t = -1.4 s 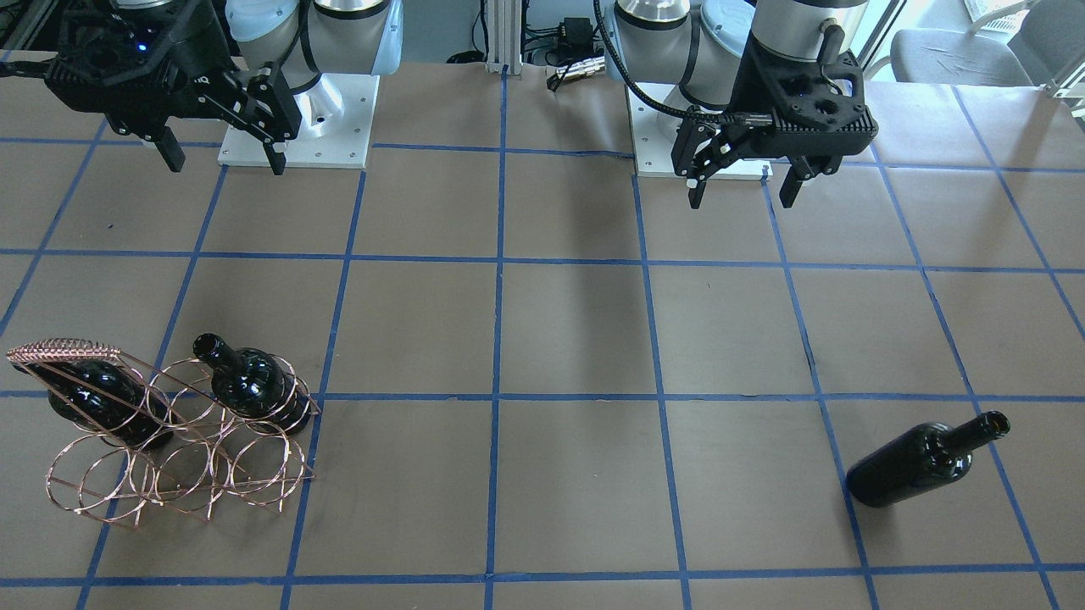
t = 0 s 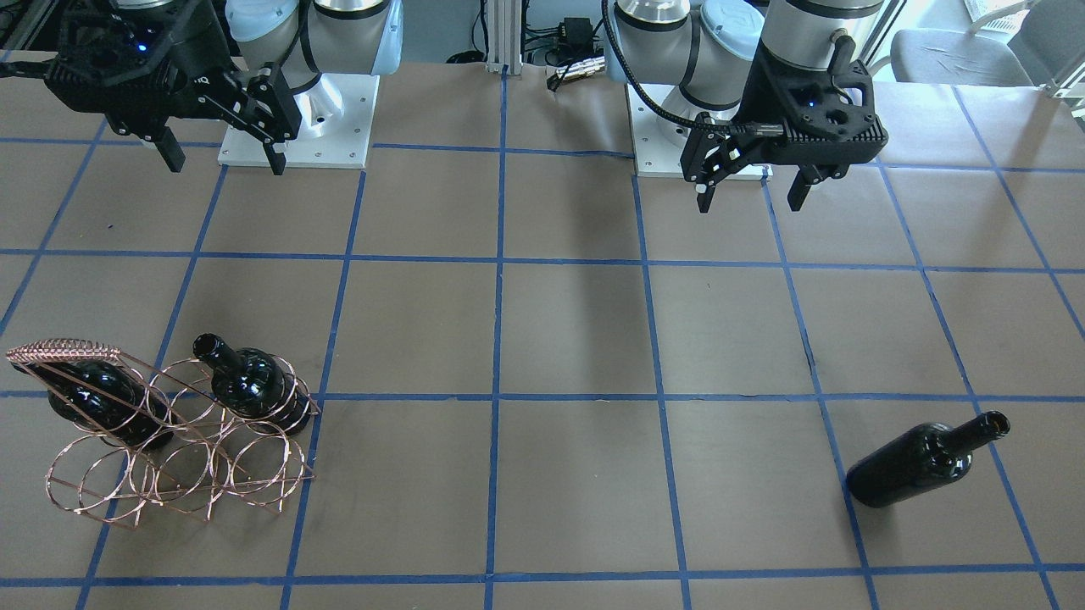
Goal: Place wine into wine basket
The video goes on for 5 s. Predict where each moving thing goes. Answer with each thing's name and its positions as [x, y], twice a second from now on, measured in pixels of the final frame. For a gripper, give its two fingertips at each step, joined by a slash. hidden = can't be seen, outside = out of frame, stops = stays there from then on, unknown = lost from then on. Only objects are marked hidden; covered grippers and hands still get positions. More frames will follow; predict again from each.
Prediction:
dark wine bottle: [919, 463] [919, 463] [919, 463] [919, 463] [919, 463] [919, 463] [919, 463] [919, 463] [916, 462] [913, 461] [834, 437]
robot's left gripper: [787, 207]/[705, 208] [785, 206]/[705, 209] [887, 233]/[807, 235] [1020, 302]/[935, 302] [1047, 386]/[967, 386] [1027, 427]/[952, 428] [1011, 446]/[946, 446] [1005, 448]/[946, 448] [978, 445]/[946, 445] [969, 442]/[945, 442] [931, 430]/[904, 430]

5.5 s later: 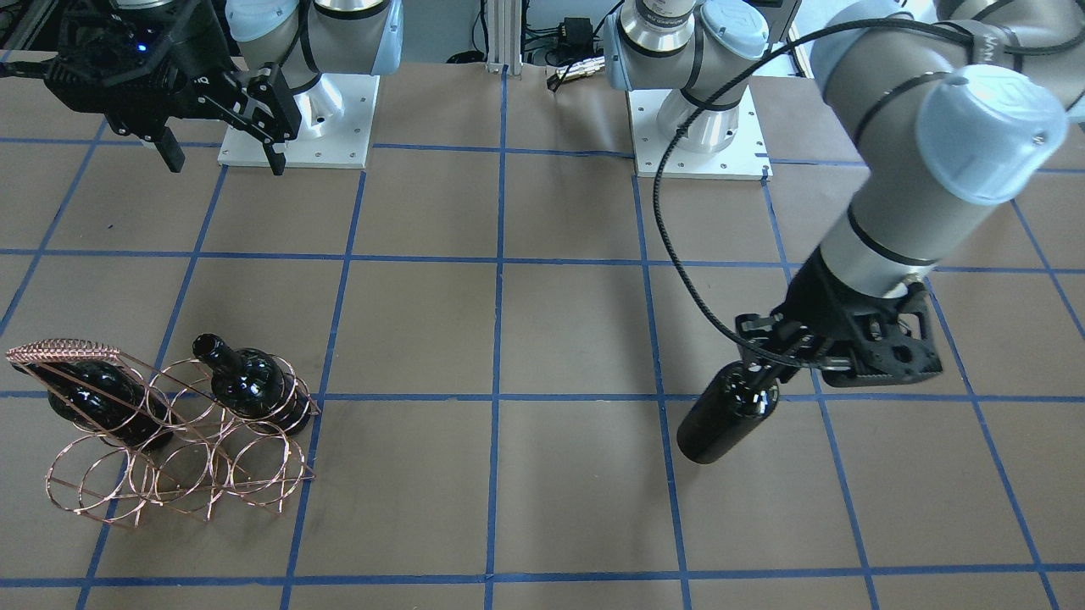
dark wine bottle: [732, 407] [622, 368] [560, 333] [532, 312] [531, 304] [529, 297] stops
robot's left gripper: [780, 377]/[753, 378] [638, 327]/[613, 329] [560, 285]/[535, 287] [549, 269]/[525, 270] [547, 264]/[523, 264] [546, 260]/[522, 260] [549, 258]/[521, 258] [592, 247]/[519, 250] [726, 251]/[646, 262] [844, 231]/[765, 245] [885, 210]/[809, 229]
robot's right gripper: [279, 172]/[184, 169] [278, 172]/[184, 169] [278, 172]/[184, 169] [277, 172]/[183, 169] [278, 172]/[184, 168] [278, 172]/[184, 168] [278, 172]/[184, 168] [279, 166]/[184, 163] [300, 154]/[205, 151] [479, 178]/[393, 180] [576, 211]/[501, 210]

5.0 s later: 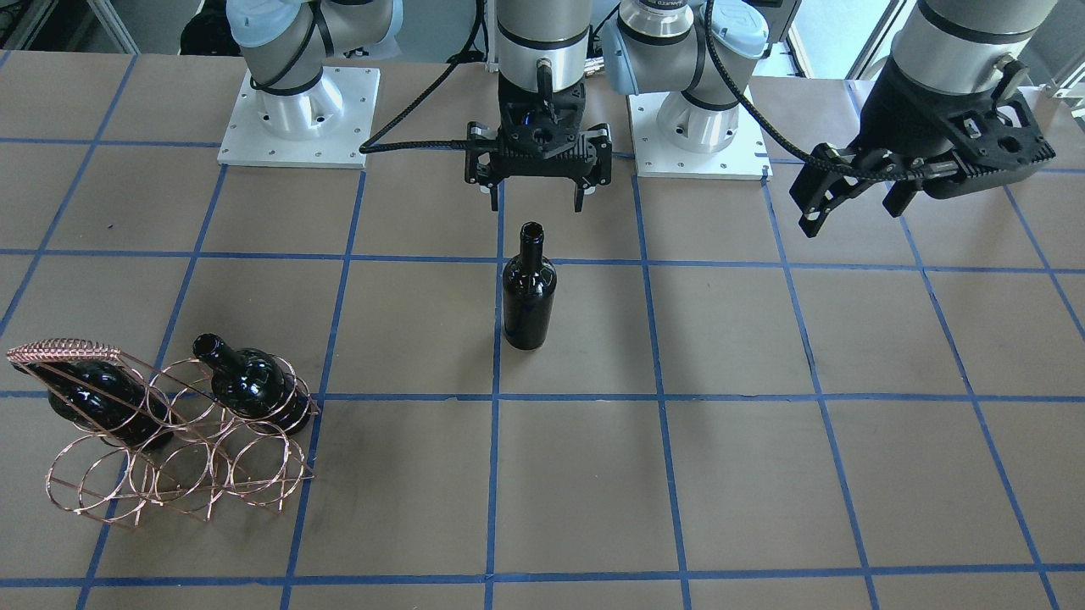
dark wine bottle: [529, 295] [529, 295] [529, 295] [529, 295] [529, 295] [527, 294] [519, 290] [510, 287] [385, 269] [225, 252] [136, 275]
robot's left gripper: [885, 210]/[809, 229] [884, 197]/[808, 215] [882, 191]/[806, 209] stops
robot's right gripper: [576, 211]/[501, 209] [569, 232]/[505, 232] [554, 251]/[494, 254] [551, 257]/[495, 259] [550, 260]/[496, 262] [547, 261]/[506, 262] [540, 262]/[516, 264] [530, 259]/[506, 260] [388, 236]/[358, 236] [211, 197]/[176, 194] [96, 218]/[60, 214]

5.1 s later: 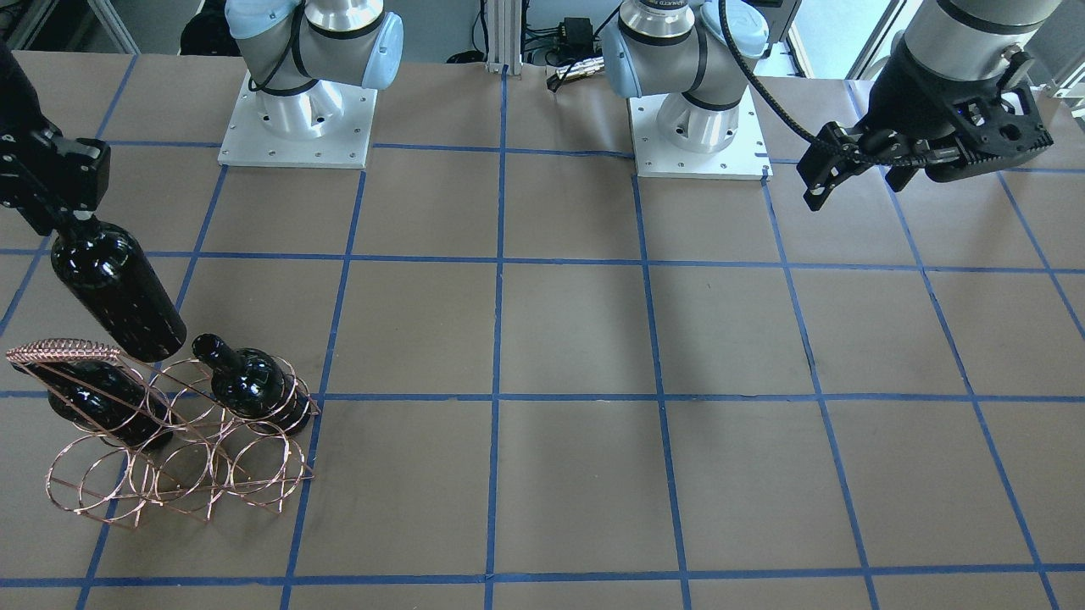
dark wine bottle: [112, 281] [122, 322] [130, 344] [136, 355] [143, 365] [152, 370] [161, 376] [169, 381] stops
robot's left gripper: [887, 187]/[812, 205] [888, 187]/[813, 204] [888, 187]/[814, 204] [883, 187]/[809, 204] [861, 187]/[787, 201] [820, 181]/[743, 191] [798, 176]/[720, 186] stops
robot's right gripper: [88, 233]/[52, 230] [88, 281]/[53, 279] [99, 308]/[64, 306] [107, 318]/[74, 316] [113, 336]/[80, 334] [124, 352]/[93, 351] [137, 356]/[107, 355] [147, 361]/[117, 360] [154, 368]/[124, 367] [161, 370]/[114, 368] [163, 325]/[66, 323]

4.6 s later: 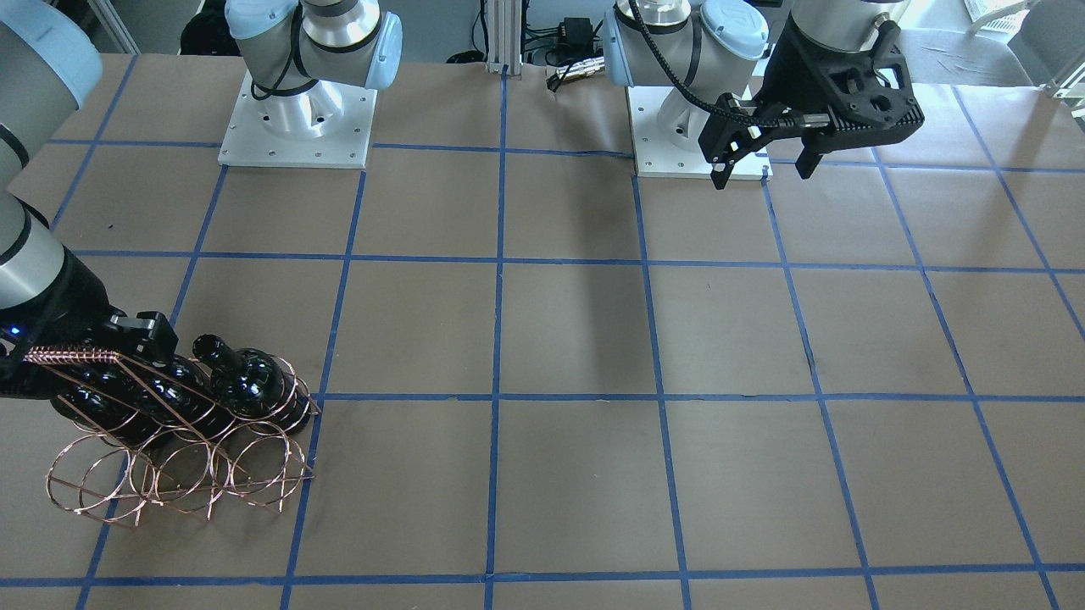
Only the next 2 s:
robot's right gripper: [162, 369]/[104, 366] [175, 307]/[74, 305] [302, 230]/[204, 230] [316, 233]/[221, 231] [294, 232]/[200, 226]

